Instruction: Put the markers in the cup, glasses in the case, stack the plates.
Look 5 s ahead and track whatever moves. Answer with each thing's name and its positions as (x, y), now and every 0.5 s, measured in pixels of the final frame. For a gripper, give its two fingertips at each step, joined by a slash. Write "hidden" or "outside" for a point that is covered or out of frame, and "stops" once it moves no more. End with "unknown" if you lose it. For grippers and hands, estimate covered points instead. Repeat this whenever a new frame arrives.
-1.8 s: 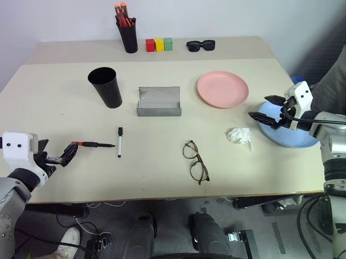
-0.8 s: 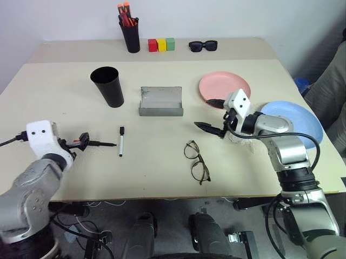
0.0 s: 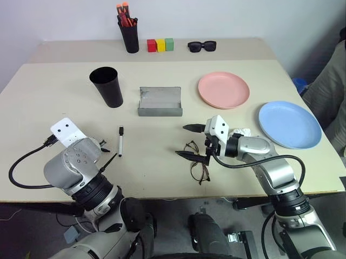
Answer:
red and black marker: (89, 145) (94, 92) (99, 50) (102, 64) (105, 79) (106, 84) stops
white marker with black cap: (121, 141) (121, 141) (121, 141) (121, 141) (121, 141) (117, 134) (100, 70) (92, 39) (102, 59) (112, 78) (112, 78)
left gripper: (88, 144)/(92, 142) (93, 92)/(97, 91) (98, 51)/(102, 51) (101, 85)/(114, 85) (105, 119)/(125, 119) (110, 127)/(122, 127) (97, 68)/(102, 68) (93, 42)/(100, 42) (120, 66)/(135, 69) (147, 90)/(169, 96) (152, 103)/(164, 108)
right gripper: (175, 152)/(183, 127) (169, 140)/(180, 116) (165, 130)/(178, 107) (174, 136)/(185, 112) (183, 143)/(191, 117) (187, 145)/(194, 119) (179, 140)/(186, 113) (173, 137)/(181, 110) (181, 139)/(188, 113) (190, 142)/(196, 115) (199, 147)/(205, 120)

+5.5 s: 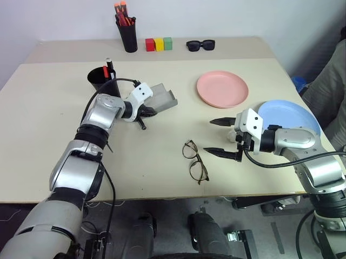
gray glasses case: (154, 101) (155, 112) (153, 122) (152, 129) (152, 129) (151, 130) (150, 131) (151, 133) (151, 134) (153, 139) (154, 141)
tortoiseshell eyeglasses: (197, 162) (197, 162) (197, 162) (196, 161) (178, 133) (157, 125) (150, 133) (151, 135) (152, 137) hidden hidden
pink plate: (223, 90) (223, 90) (223, 90) (223, 90) (223, 90) (223, 90) (223, 90) (223, 90) (223, 90) (223, 90) (238, 97)
left gripper: (155, 110)/(157, 113) (147, 127)/(150, 134) (137, 142)/(141, 155) (127, 157)/(132, 174) (119, 160)/(127, 175) (115, 154)/(127, 167) (120, 144)/(130, 153) (129, 130)/(136, 136) (139, 117)/(141, 119) (146, 129)/(147, 131) (160, 140)/(162, 142)
right gripper: (203, 148)/(209, 122) (199, 153)/(206, 131) (193, 157)/(202, 143) (190, 159)/(197, 153) (176, 133)/(177, 131) (155, 127)/(156, 123) (159, 136)/(161, 128) (178, 141)/(182, 128) (197, 147)/(203, 127) (205, 126)/(215, 110) (219, 119)/(231, 105)

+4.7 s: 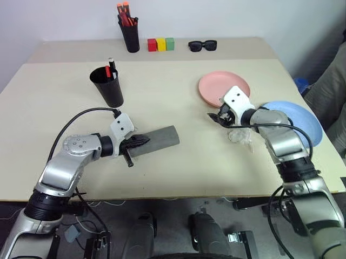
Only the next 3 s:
pink plate: (223, 90) (248, 101) (272, 113) (291, 122) stops
crumpled white tissue: (239, 135) (239, 135) (239, 135) (239, 135) (265, 123) (292, 115) hidden
left gripper: (149, 138)/(150, 140) (168, 141)/(169, 143) (187, 145)/(189, 147) (200, 148)/(201, 151) (191, 149)/(192, 151) (183, 148)/(184, 151) (115, 136)/(118, 138)
right gripper: (208, 113)/(220, 100) (227, 124)/(239, 108) (247, 134)/(258, 116) (252, 139)/(263, 121) (270, 125)/(276, 116) (288, 119)/(296, 112) (250, 114)/(261, 104)

